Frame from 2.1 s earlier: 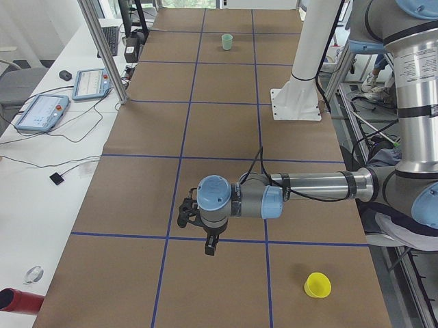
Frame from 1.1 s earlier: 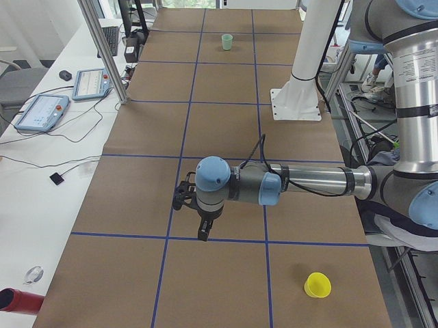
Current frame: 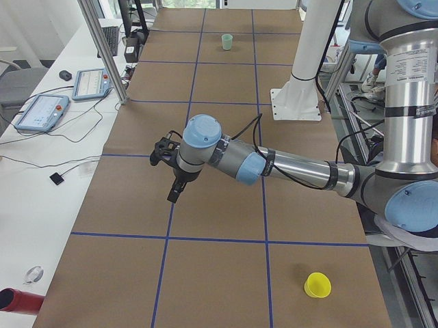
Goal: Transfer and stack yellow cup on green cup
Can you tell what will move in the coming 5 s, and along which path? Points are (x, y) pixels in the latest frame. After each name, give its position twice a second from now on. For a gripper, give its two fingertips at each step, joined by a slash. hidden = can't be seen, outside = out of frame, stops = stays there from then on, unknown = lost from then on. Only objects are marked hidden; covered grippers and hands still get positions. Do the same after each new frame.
robot's left gripper: (173, 199)/(185, 177) (167, 200)/(170, 178) (163, 211)/(159, 190) (181, 244)/(167, 224) (214, 270)/(190, 258) (249, 281)/(220, 281) (277, 275)/(250, 285) (295, 284)/(274, 301) (304, 267)/(291, 289) (302, 257)/(292, 279) (305, 260)/(294, 281)

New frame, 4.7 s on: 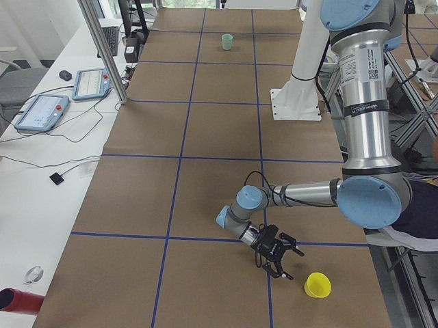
yellow cup: (318, 285) (318, 285) (318, 285) (318, 285) (318, 285) (318, 286) (319, 287) (320, 290) (327, 299) hidden hidden
robot's left gripper: (304, 257)/(293, 279) (305, 262)/(295, 284) (309, 271)/(299, 293) (314, 271)/(306, 294) (319, 273)/(313, 297) (323, 278)/(319, 304) (325, 280)/(321, 304) (327, 284)/(323, 303) (337, 295)/(332, 314) (338, 311)/outside outside

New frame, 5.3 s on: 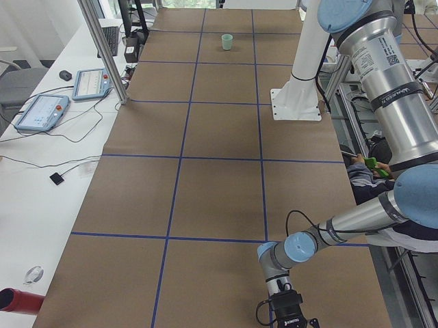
yellow cup: hidden hidden hidden (192, 282) (182, 228) (185, 176) (192, 129) (199, 89) (208, 83) (211, 78) (210, 74)
robot's left gripper: outside outside outside (196, 306)/(188, 288) (177, 241)/(179, 224) (174, 170)/(185, 159) (179, 116)/(193, 110) (192, 91)/(206, 88) (204, 86)/(217, 83) (205, 82)/(217, 79) (201, 80)/(214, 78)
robot's right gripper: (223, 12)/(223, 8) (223, 12)/(223, 8) (222, 12)/(222, 8) (221, 11)/(221, 8) (219, 11)/(219, 7) (215, 9)/(215, 6) (209, 8)/(208, 7) (198, 18)/(197, 19) (192, 33)/(193, 34) (198, 44)/(201, 45) (208, 54)/(210, 54)

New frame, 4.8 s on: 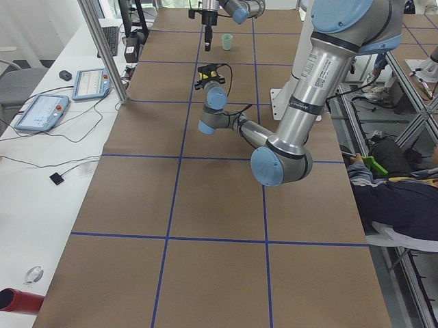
yellow cup: (209, 74) (211, 74) (214, 73) (216, 73) (218, 73) (221, 74) (222, 74) (222, 74) (220, 73) (212, 68) (205, 63)
robot's left gripper: (202, 80)/(214, 77) (202, 81)/(214, 79) (206, 79)/(218, 79) (211, 78)/(223, 77) (214, 77)/(226, 77) (214, 78)/(227, 78) (214, 79)/(227, 79) (215, 79)/(227, 79) (217, 79)/(231, 78) stops
robot's right gripper: (205, 51)/(207, 50) (213, 60)/(214, 58) (216, 62)/(216, 60) (215, 64)/(215, 62) (213, 67)/(213, 65) (215, 71)/(215, 68) (218, 75)/(218, 72) (219, 75)/(219, 75) (219, 74)/(219, 74) (216, 72)/(216, 72) (203, 58)/(203, 58)

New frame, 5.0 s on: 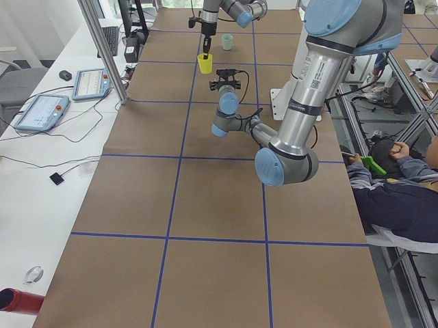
yellow cup: (205, 64) (202, 51) (198, 38) (201, 29) (211, 25) (221, 20) (223, 23) (225, 27) (227, 31) stops
robot's left gripper: (216, 81)/(233, 80) (201, 87)/(218, 84) (178, 114)/(194, 106) (178, 147)/(191, 135) (186, 185)/(198, 170) (194, 204)/(202, 186) (196, 204)/(204, 185) stops
robot's right gripper: (204, 59)/(204, 59) (192, 43)/(192, 43) (193, 33)/(193, 33) (201, 28)/(201, 28) (208, 22)/(208, 22) (222, 20)/(222, 19) (224, 25)/(224, 24) (227, 31)/(227, 31) stops

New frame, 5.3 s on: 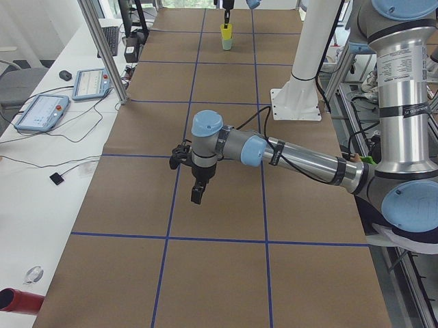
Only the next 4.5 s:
robot's left gripper: (198, 203)/(206, 184) (198, 204)/(206, 185) (202, 210)/(210, 191) (205, 237)/(216, 214) (211, 254)/(219, 228) (218, 254)/(225, 228) stops
robot's right gripper: (227, 32)/(227, 32) (226, 34)/(226, 30) (223, 23)/(222, 18) (224, 7)/(223, 1) (230, 7)/(229, 1) stops

